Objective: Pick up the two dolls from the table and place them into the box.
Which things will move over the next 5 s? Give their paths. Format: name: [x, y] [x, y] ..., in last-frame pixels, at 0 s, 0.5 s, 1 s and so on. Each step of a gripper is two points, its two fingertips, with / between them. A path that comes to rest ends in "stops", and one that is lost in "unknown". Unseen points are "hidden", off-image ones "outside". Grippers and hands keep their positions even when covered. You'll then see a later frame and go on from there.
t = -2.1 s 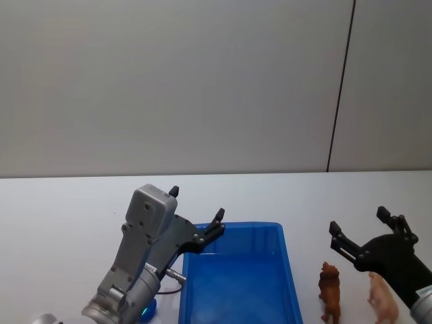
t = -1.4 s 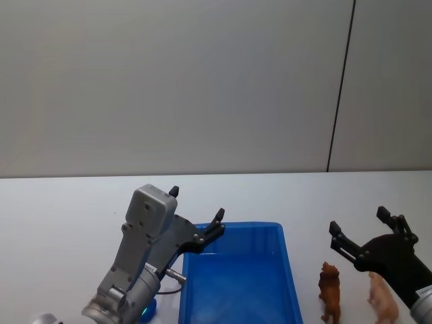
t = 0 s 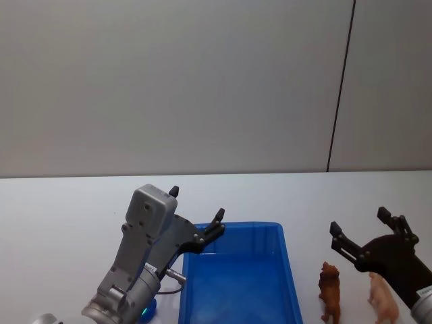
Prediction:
pink toy pig: [383, 298] [383, 298] [383, 298] [383, 298] [383, 298] [381, 296] [376, 271] [322, 281] [268, 292] [215, 302] [213, 304]
robot's right gripper: [333, 227]/[378, 212] [346, 238]/[391, 226] [359, 264]/[405, 254] [363, 287]/[409, 278] [368, 305]/[404, 298] [374, 305]/[391, 301] [368, 281]/[385, 277] [332, 261]/[349, 256] [279, 258]/[294, 250] [243, 266]/[272, 248] [255, 267]/[293, 245]

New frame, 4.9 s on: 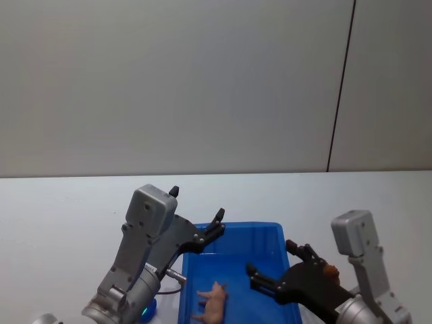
brown toy lion: [329, 292] [329, 292] [329, 292] [329, 292] [330, 292] [330, 288] [331, 285] [324, 282] [283, 280] [242, 278] [216, 277]
robot's right gripper: [249, 267]/[286, 245] [283, 268]/[324, 248] [312, 280]/[355, 264] [316, 290]/[359, 277] [308, 297]/[350, 284] [305, 305]/[342, 295] [320, 303]/[338, 298] [330, 290]/[343, 287] [308, 262]/[321, 258] [260, 252]/[274, 245] [240, 253]/[272, 240]

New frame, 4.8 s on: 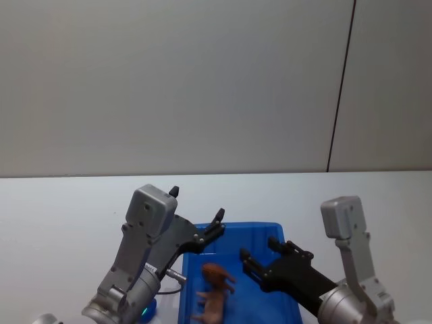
blue toy with round knob: [142, 304] [142, 304] [142, 304] [142, 304] [142, 304] [142, 304] [142, 304] [141, 304] [143, 297] [159, 271] [174, 244]
robot's left gripper: [175, 190]/[218, 211] [175, 190]/[218, 211] [175, 190]/[218, 211] [173, 192]/[216, 213] [150, 211]/[192, 231] [126, 242]/[166, 259] [115, 268]/[154, 283] [123, 283]/[150, 293] [136, 287]/[146, 291] [144, 259]/[151, 262] [169, 231]/[173, 233]
robot's right gripper: [243, 253]/[267, 242] [249, 251]/[289, 236] [287, 242]/[331, 227] [306, 238]/[352, 224] [312, 237]/[358, 223] stops

